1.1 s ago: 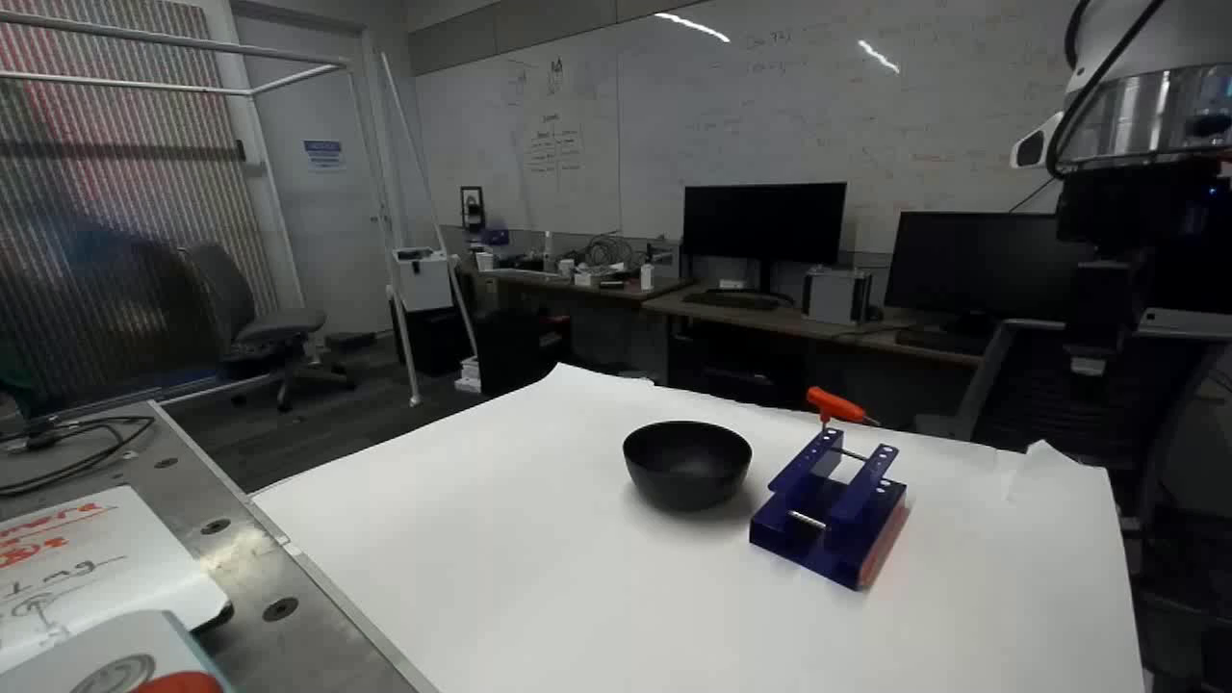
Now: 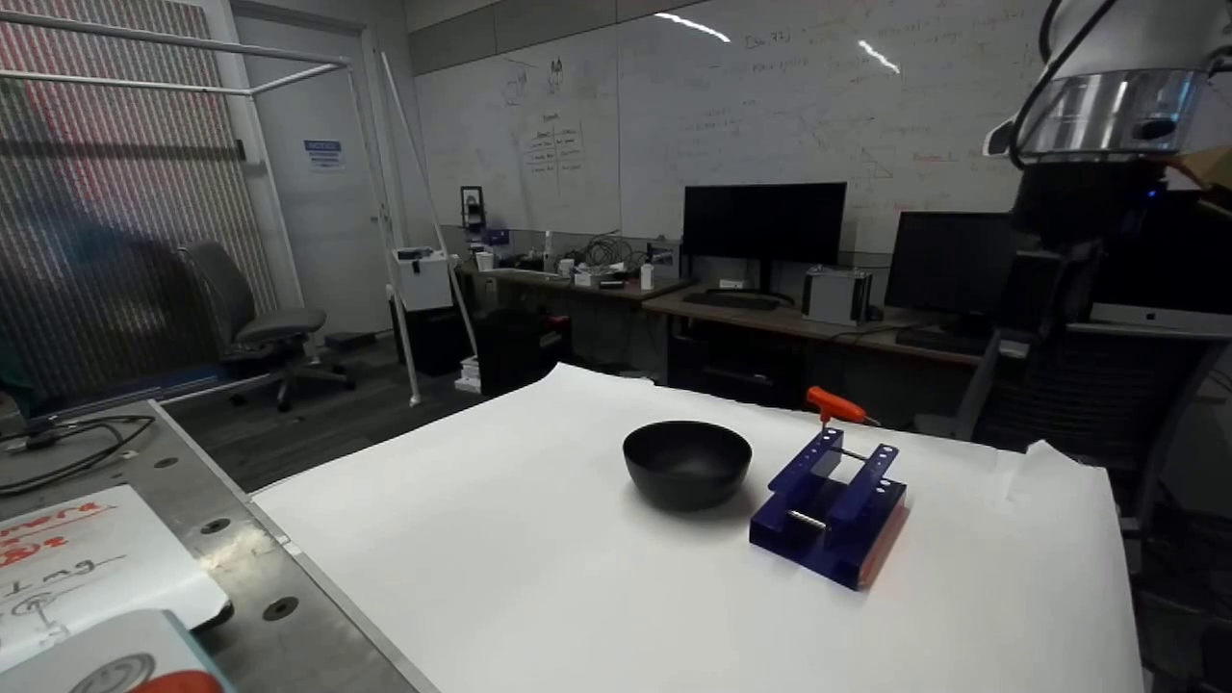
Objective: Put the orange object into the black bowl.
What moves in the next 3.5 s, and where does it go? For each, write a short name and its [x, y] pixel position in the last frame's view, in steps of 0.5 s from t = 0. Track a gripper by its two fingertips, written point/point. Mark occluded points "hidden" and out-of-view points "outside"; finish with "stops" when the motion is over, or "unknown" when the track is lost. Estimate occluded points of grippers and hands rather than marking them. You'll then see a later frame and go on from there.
orange T-handle hex key: [830, 416] [830, 416] [830, 416] [836, 412] [834, 371] [809, 327] [774, 371] [740, 415]
gripper: [1037, 366]/[1009, 388] [892, 365]/[853, 382] [851, 393]/[816, 411] [840, 410]/[828, 417] [848, 371]/[838, 375] [797, 303]/[785, 300] [745, 373]/[733, 369] [735, 431]/[723, 427]

